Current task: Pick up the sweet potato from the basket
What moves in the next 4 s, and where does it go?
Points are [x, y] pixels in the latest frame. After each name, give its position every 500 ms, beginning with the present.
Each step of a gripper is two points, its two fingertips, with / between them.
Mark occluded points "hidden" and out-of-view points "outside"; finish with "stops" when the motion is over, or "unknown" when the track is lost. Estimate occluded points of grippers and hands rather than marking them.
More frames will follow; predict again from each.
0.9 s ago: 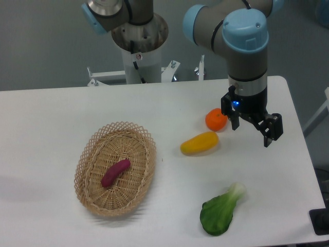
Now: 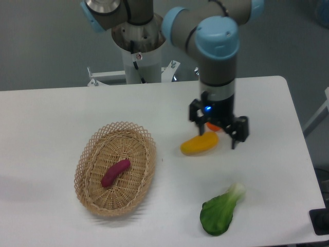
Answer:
purple sweet potato: [115, 172] [115, 172] [115, 172] [115, 172] [115, 172] [118, 173] [127, 177] [164, 173] [219, 161]
gripper: [236, 146]/[207, 133] [177, 163]/[146, 156] [133, 178]/[109, 165] [121, 181]/[100, 166] [121, 182]/[100, 167] [117, 178]/[111, 174] [118, 179]/[114, 177] [160, 184]/[156, 182] [224, 166]/[220, 163]

